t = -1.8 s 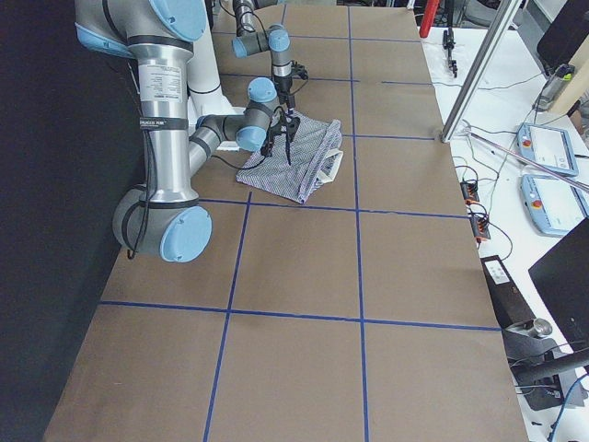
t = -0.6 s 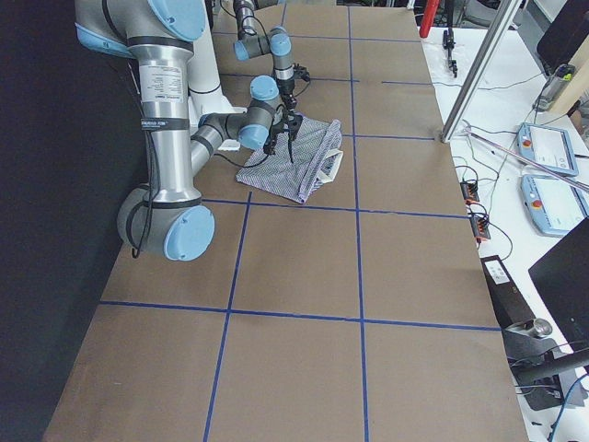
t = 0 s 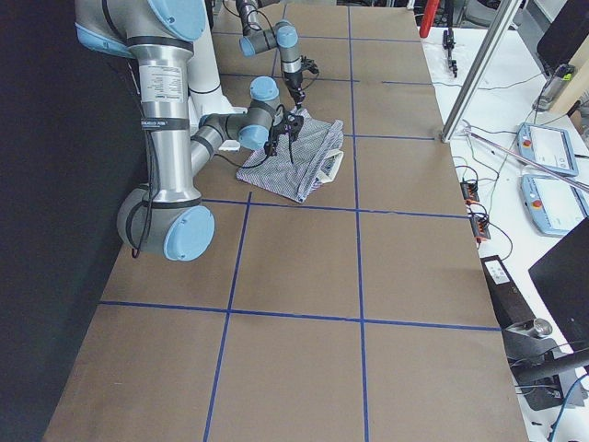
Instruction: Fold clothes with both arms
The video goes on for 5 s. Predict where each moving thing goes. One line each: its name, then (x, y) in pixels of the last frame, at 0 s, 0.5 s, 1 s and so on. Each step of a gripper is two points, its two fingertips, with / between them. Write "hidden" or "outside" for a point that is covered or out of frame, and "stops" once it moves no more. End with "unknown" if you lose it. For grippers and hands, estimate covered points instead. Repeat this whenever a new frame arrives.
striped shirt: (295, 157) (307, 149) (319, 142) (328, 137) (334, 134) stops
robot's left gripper: (298, 109)/(298, 109) (316, 101)/(317, 101) (347, 102)/(347, 102) (375, 106)/(375, 106) (386, 107)/(387, 111) (388, 101)/(389, 111) (376, 93)/(377, 104) (352, 69)/(353, 80) (339, 58)/(339, 68) stops
robot's right gripper: (283, 135)/(275, 154) (285, 136)/(276, 156) (286, 137)/(278, 157) (287, 137)/(278, 156) (288, 135)/(279, 155) (293, 133)/(285, 153) (299, 133)/(293, 151) (305, 131)/(304, 146) (303, 141)/(305, 153) (298, 145)/(301, 157) (297, 148)/(301, 160)

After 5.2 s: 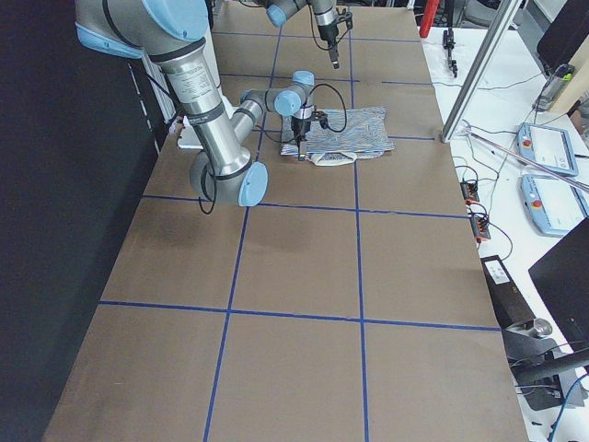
robot's right gripper: (297, 149)/(301, 161) (298, 154)/(302, 165) (298, 160)/(302, 171) (304, 151)/(308, 162) (313, 146)/(317, 157) (314, 149)/(318, 159) (315, 151)/(320, 162) (317, 153)/(322, 164) (323, 158)/(328, 169) (332, 162)/(339, 173) (345, 143)/(352, 154)

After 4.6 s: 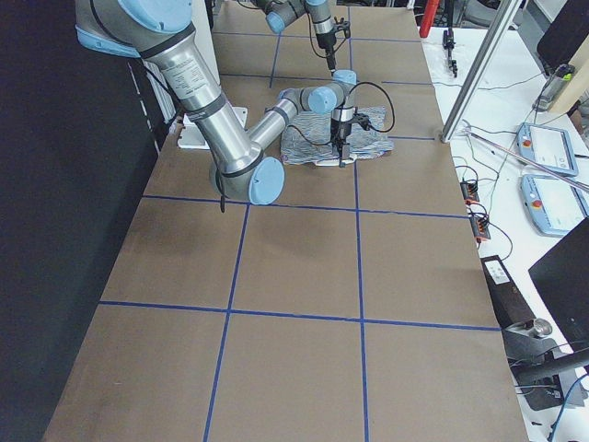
robot's left gripper: (334, 67)/(335, 77) (336, 64)/(336, 75) (335, 58)/(333, 69) (335, 57)/(333, 68) (334, 57)/(333, 68) (333, 58)/(332, 69) (329, 60)/(329, 69) (313, 68)/(318, 76) (290, 89)/(298, 98) (288, 102)/(298, 112) (286, 104)/(296, 114)
robot's right gripper: (334, 158)/(341, 169) (348, 141)/(356, 152) (352, 142)/(359, 153) (348, 147)/(356, 158) (350, 152)/(358, 163) (368, 166)/(378, 178) (371, 158)/(381, 172) (356, 143)/(363, 158) (336, 134)/(338, 150) (331, 131)/(331, 148) (331, 131)/(331, 148)

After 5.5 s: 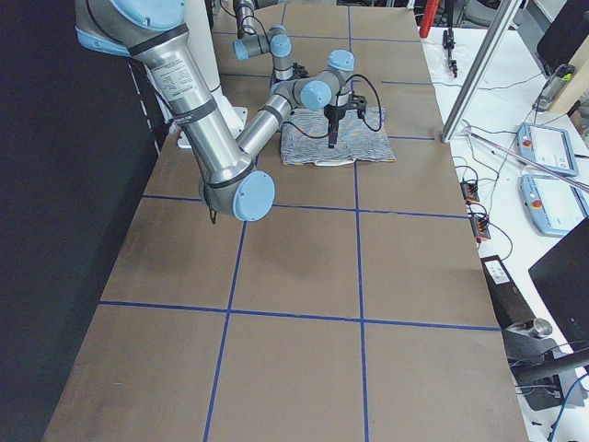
robot's left gripper: (284, 106)/(292, 115) (286, 112)/(288, 114) (284, 112)/(284, 112) (283, 106)/(283, 106) (285, 105)/(285, 105) (288, 102)/(288, 102) stops
robot's right gripper: (331, 131)/(331, 147) (331, 131)/(331, 147) (331, 131)/(331, 147) (327, 127)/(325, 144) (310, 123)/(302, 138) (300, 128)/(287, 140) (295, 141)/(280, 150) (293, 142)/(277, 151) (292, 143)/(278, 151) (291, 146)/(282, 151) (291, 145)/(287, 147)

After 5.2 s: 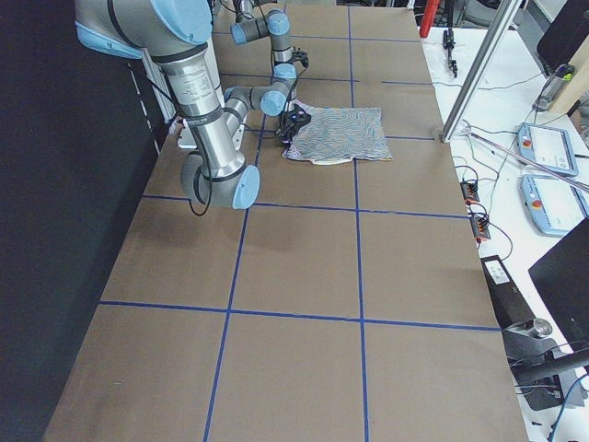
striped shirt: (336, 134) (328, 133) (321, 132) (318, 131) (322, 131) (328, 132) (335, 133) (343, 134) stops
robot's left gripper: (289, 101)/(289, 101) (287, 101)/(287, 101) (270, 104)/(270, 104) (270, 98)/(270, 98) (285, 98)/(285, 98) (292, 100)/(292, 100) (318, 95)/(318, 95) (357, 93)/(359, 95) (361, 87)/(367, 94) (364, 77)/(370, 84) (362, 69)/(368, 76)
robot's right gripper: (290, 145)/(289, 146) (289, 142)/(288, 142) (274, 135)/(273, 136) (272, 135)/(271, 136) (288, 135)/(287, 136) (297, 136)/(296, 137) (325, 132)/(324, 133) (369, 132)/(366, 135) (383, 131)/(375, 145) (380, 131)/(375, 146) (364, 131)/(364, 144)

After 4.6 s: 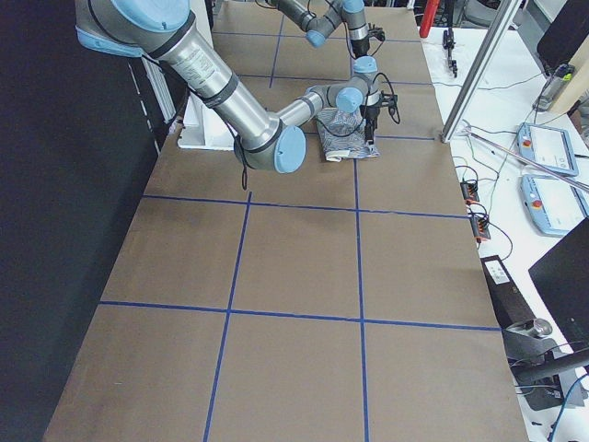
robot's left gripper: (363, 74)/(370, 81) (362, 69)/(368, 76) (362, 69)/(368, 76) (361, 69)/(368, 76) (363, 61)/(368, 68) (367, 26)/(367, 36) outside/(360, 1) outside outside outside/(333, 1) outside
robot's right gripper: (376, 130)/(372, 145) (362, 134)/(363, 147) (366, 146)/(370, 157) (391, 150)/(395, 162) (409, 150)/(414, 165) (410, 176)/(420, 195) (385, 226)/(397, 253) (345, 281)/(353, 314) (318, 298)/(322, 332) (323, 293)/(329, 327) (328, 289)/(332, 323)

